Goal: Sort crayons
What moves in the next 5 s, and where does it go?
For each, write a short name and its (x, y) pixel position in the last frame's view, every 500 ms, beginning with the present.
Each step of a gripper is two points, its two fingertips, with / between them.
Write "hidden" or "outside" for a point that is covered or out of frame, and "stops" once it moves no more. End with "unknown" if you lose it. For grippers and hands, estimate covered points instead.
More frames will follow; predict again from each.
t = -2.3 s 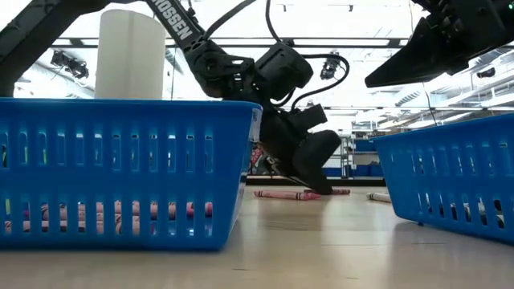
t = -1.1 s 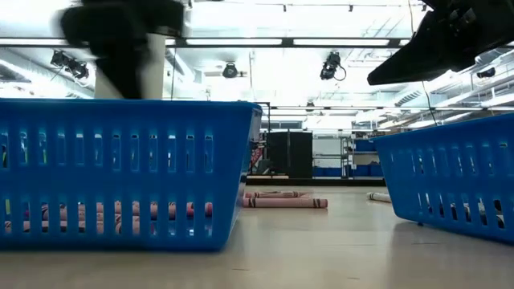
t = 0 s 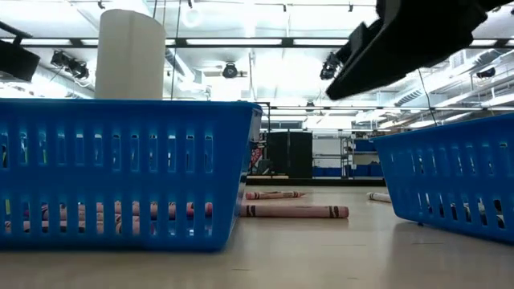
pink crayon: (288, 211) (288, 211) (286, 211) (279, 209) (279, 208) (268, 177) (208, 79) (157, 83) (155, 127) (159, 178) (161, 209)
robot's left gripper: outside outside (37, 85)/(31, 80) (89, 44)/(85, 38) (91, 43)/(86, 37) (91, 41)/(87, 34) stops
robot's right gripper: (342, 89)/(332, 96) (313, 146)/(302, 148) (308, 192)/(297, 190) (309, 214)/(298, 207) (306, 214)/(301, 211) (294, 190)/(293, 189) (237, 92)/(237, 93) (186, 70)/(185, 75) (192, 127)/(191, 131) (201, 110)/(199, 114) (238, 136)/(236, 137)

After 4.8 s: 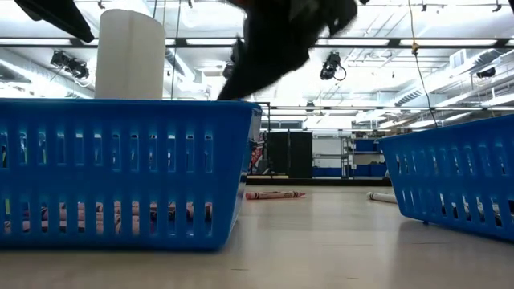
pink crayon: (275, 195) (275, 195) (275, 195) (274, 183) (253, 124) (231, 68) (226, 57) (228, 60) (231, 64) (206, 70) (126, 62)
robot's left gripper: (92, 41)/(88, 33) (92, 40)/(88, 33) (94, 40)/(90, 32) (94, 40)/(90, 32) (115, 35)/(111, 29) (167, 64)/(165, 66) (207, 61)/(205, 59) (210, 59)/(209, 58) (217, 62)/(217, 62) (213, 66)/(213, 66) (128, 79)/(126, 77)
robot's right gripper: (220, 104)/(218, 106) (262, 174)/(259, 171) (276, 196)/(272, 192) (284, 202)/(284, 201) (278, 161)/(277, 160) (233, 67)/(232, 69) (226, 56)/(226, 57) (228, 60)/(228, 61) (231, 64)/(231, 65) (231, 63)/(231, 66) (241, 85)/(240, 87)

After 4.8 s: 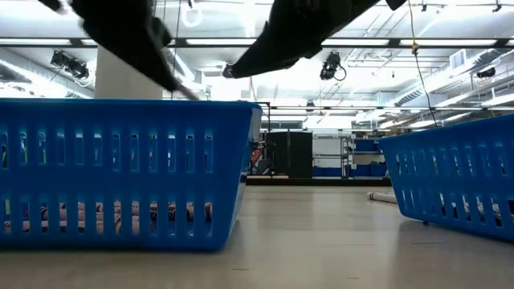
pink crayon: (167, 77) (64, 40) hidden hidden (149, 67) (149, 104) (153, 168) (157, 208) stops
robot's left gripper: (176, 88)/(175, 87) (46, 27)/(43, 22) outside outside (85, 12)/(82, 8) (143, 113)/(140, 112) (139, 117)/(132, 115) (144, 101)/(123, 94) (198, 53)/(195, 56) (238, 46)/(234, 48) (268, 67)/(263, 71)
robot's right gripper: (236, 71)/(236, 74) (243, 93)/(242, 95) (234, 95)/(234, 96) (238, 99)/(238, 101) (234, 92)/(234, 95) (264, 105)/(264, 104) (291, 114)/(288, 114) (314, 122)/(309, 122) (358, 149)/(353, 150) (413, 176)/(411, 173) (423, 187)/(423, 183)

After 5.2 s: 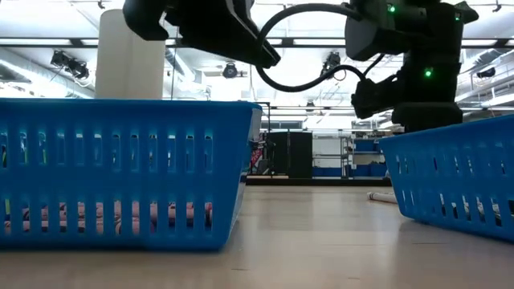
white crayon: (390, 198) (390, 198) (382, 199) (377, 200) (382, 199) stops
gray crayon: hidden hidden hidden hidden hidden hidden (357, 49) (350, 2) hidden hidden hidden
robot's left gripper: (275, 62)/(270, 65) (263, 87)/(258, 90) (257, 93)/(252, 97) (255, 95)/(250, 99) (255, 95)/(250, 99) (256, 95)/(252, 98) (305, 76)/(304, 74) (348, 28)/(355, 19) (348, 29)/(358, 15) (353, 20)/(362, 6) outside
robot's right gripper: (418, 189)/(418, 185) (421, 195)/(422, 191) (439, 172)/(441, 170) (476, 203)/(481, 201) (475, 203)/(476, 203) (438, 166)/(438, 166) (351, 51)/(350, 53) outside outside stops

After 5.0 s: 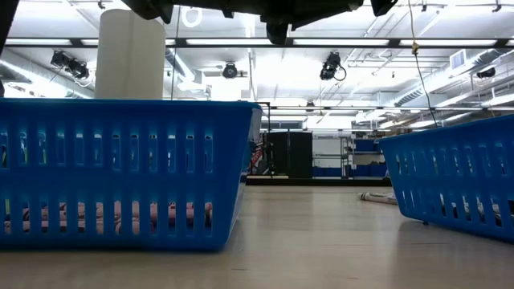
robot's left gripper: outside (343, 14)/(345, 11) (169, 56)/(167, 52) outside outside outside (60, 6)/outside (171, 55)/(173, 57) (209, 99)/(209, 105) (207, 106)/(207, 114) (206, 106)/(206, 114)
robot's right gripper: outside outside (329, 29)/(327, 36) (308, 39)/(309, 41) (295, 36)/(295, 39) (298, 39)/(297, 43) (302, 87)/(300, 90) (352, 146)/(348, 148) (403, 182)/(405, 180) (419, 198)/(422, 194) (423, 202)/(425, 200)

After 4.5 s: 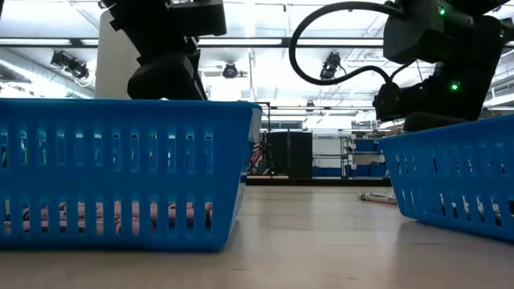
gray crayon: hidden hidden hidden (351, 104) (333, 67) (316, 30) (305, 8) hidden hidden hidden hidden
robot's left gripper: (207, 106)/(207, 114) (206, 106)/(206, 114) (209, 104)/(209, 111) (251, 114)/(249, 119) (297, 70)/(300, 67) (306, 42)/(310, 36) (311, 16)/(316, 8) (313, 13)/(313, 12) (282, 44)/(283, 43) (135, 37)/(133, 32) outside
robot's right gripper: (419, 198)/(422, 194) (423, 202)/(425, 200) (415, 190)/(415, 189) (340, 102)/(340, 103) (298, 13)/(298, 15) outside outside outside (304, 29)/(304, 34) (313, 75)/(314, 77) (289, 70)/(290, 71)

